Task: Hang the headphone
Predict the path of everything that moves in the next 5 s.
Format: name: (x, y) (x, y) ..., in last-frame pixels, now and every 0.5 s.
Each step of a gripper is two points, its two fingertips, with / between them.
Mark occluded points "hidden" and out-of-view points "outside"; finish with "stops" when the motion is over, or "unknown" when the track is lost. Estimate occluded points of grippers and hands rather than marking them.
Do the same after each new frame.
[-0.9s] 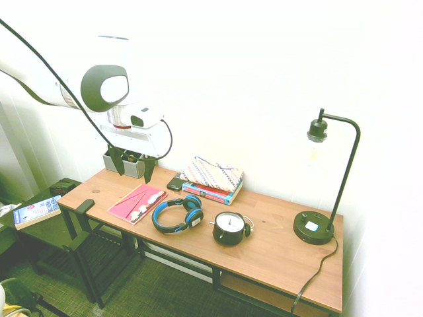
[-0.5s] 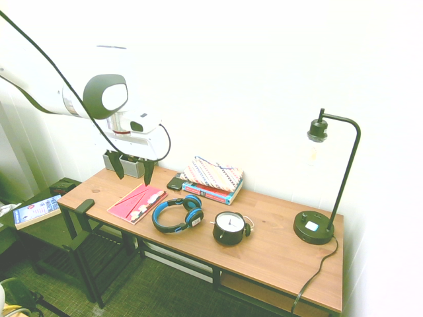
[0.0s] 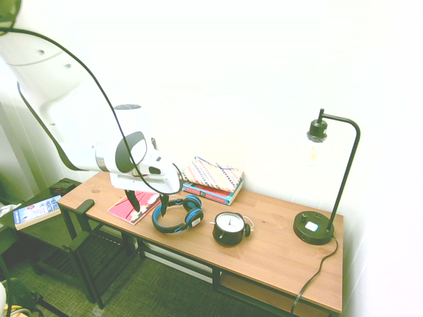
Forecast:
blue and black headphones: (178, 215) (179, 215) (180, 215) (181, 216) (183, 219) (170, 222) (125, 227) (81, 232) (71, 237) (79, 243) (83, 248)
gripper: (163, 212)/(140, 208) (168, 212)/(145, 210) (172, 215)/(150, 213) (172, 220)/(156, 218) (166, 219)/(161, 218) (161, 216)/(161, 216) (120, 181)/(120, 181) (55, 207)/(54, 207) (62, 233)/(62, 233) (67, 241)/(67, 241) (68, 239)/(67, 238)

